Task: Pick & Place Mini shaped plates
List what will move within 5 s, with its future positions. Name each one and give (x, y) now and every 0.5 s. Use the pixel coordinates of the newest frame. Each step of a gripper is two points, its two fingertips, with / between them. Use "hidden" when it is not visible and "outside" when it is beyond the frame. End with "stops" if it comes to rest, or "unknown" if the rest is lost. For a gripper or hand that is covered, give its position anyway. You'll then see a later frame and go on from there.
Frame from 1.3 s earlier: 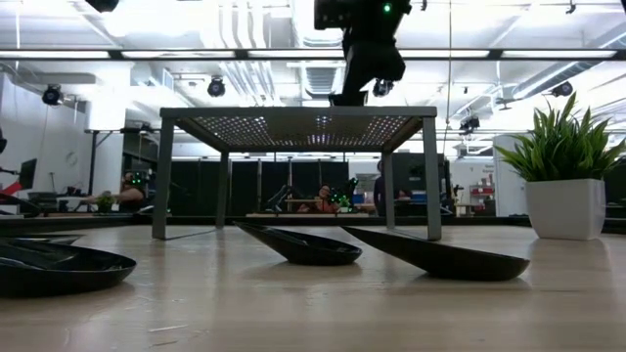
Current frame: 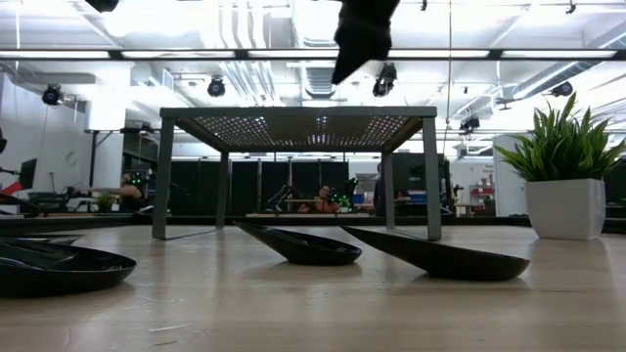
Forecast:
robot's right gripper: (333, 83)/(334, 78) (331, 63)/(332, 63) (368, 36)/(370, 44) (424, 134)/(427, 140) (433, 200)/(435, 204) (447, 235)/(448, 240) (445, 242)/(447, 247) (440, 240)/(442, 245) (445, 243)/(447, 248) (456, 262)/(458, 266) (447, 262)/(449, 266)

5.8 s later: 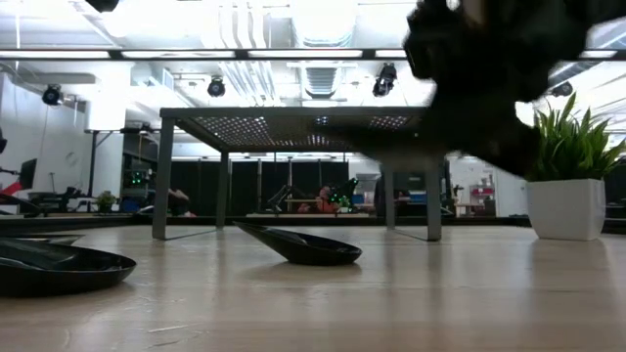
black teardrop mini plate: (393, 144) (387, 114) (381, 84) (368, 75) (363, 98) (366, 108) stops
robot's right gripper: (403, 172)/(403, 172) (376, 48)/(376, 48) (393, 72)/(393, 72) (386, 79)/(386, 79) (371, 101)/(371, 101) (379, 109)/(379, 109) (379, 111)/(382, 112) (392, 105)/(398, 108) (398, 63)/(403, 68) (367, 2)/(372, 15) (302, 107)/(308, 117)

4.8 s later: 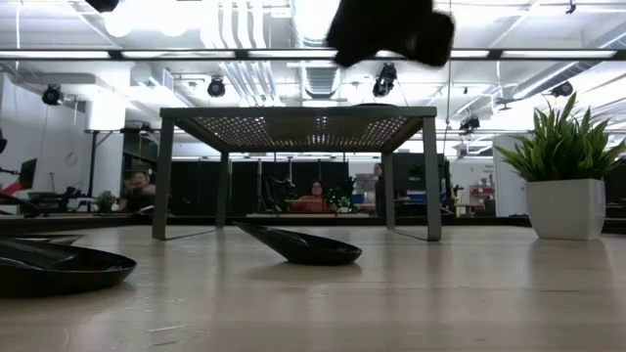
black teardrop mini plate: (303, 245) (303, 245) (303, 245) (303, 245) (304, 243) (305, 240) (302, 193) (319, 75) (340, 79) (362, 83) (370, 97)
robot's right gripper: (329, 55)/(335, 68) (290, 181)/(298, 185) (296, 212)/(312, 214) (312, 239)/(325, 236) (313, 254)/(325, 251) (313, 252)/(318, 250) (284, 211)/(284, 211) (324, 86)/(324, 86) (367, 46)/(367, 46) (372, 87)/(372, 87) (378, 101)/(378, 101)

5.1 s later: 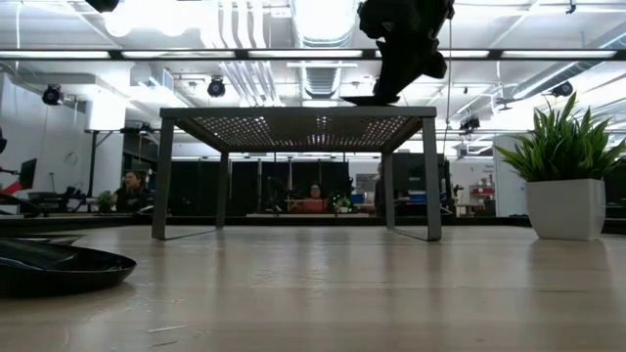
black teardrop mini plate: (49, 268) (49, 268) (49, 268) (49, 268) (49, 268) (49, 268) (51, 267) (64, 265) (66, 265) (66, 265) (66, 242)
robot's right gripper: (378, 103)/(378, 103) (374, 103)/(376, 104) (365, 86)/(372, 91) (345, 54)/(350, 60) outside/(302, 5) (234, 56)/(239, 67) (133, 177)/(149, 189) (65, 242)/(95, 252) (78, 233)/(98, 238) (107, 248)/(125, 251) (117, 261)/(126, 263)

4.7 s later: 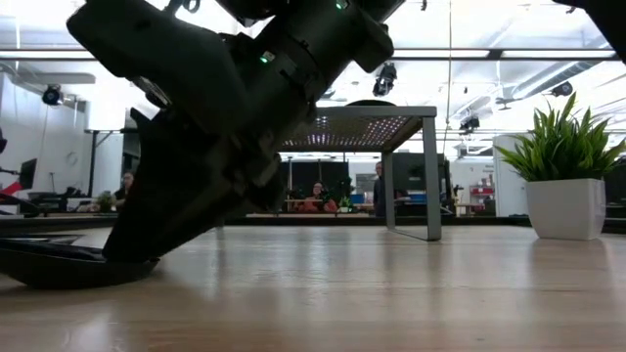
black teardrop mini plate: (66, 265) (65, 227) (150, 124) (295, 43) (371, 69) (374, 81) (372, 89) (372, 97) (372, 105) stops
robot's right gripper: (110, 257)/(129, 260) (121, 261)/(122, 261) (175, 109)/(175, 109) (325, 44)/(325, 44) (399, 76)/(400, 76) (392, 89)/(392, 89) (387, 104)/(387, 104) (384, 101)/(390, 104) (379, 75)/(391, 85) (396, 55)/(396, 55) (438, 18)/(438, 18)

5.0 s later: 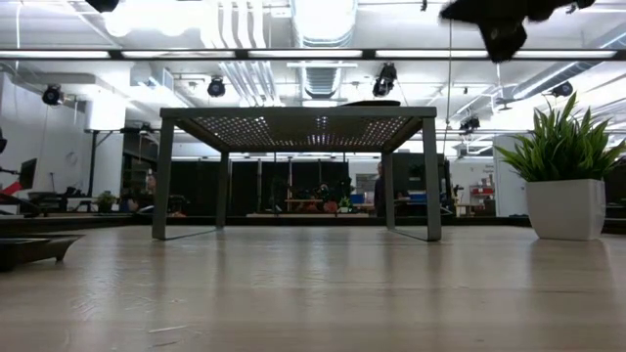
robot's right gripper: (438, 18)/(438, 18) (479, 21)/(479, 21) (489, 58)/(489, 58) (489, 75)/(489, 75) (490, 80)/(490, 81) stops

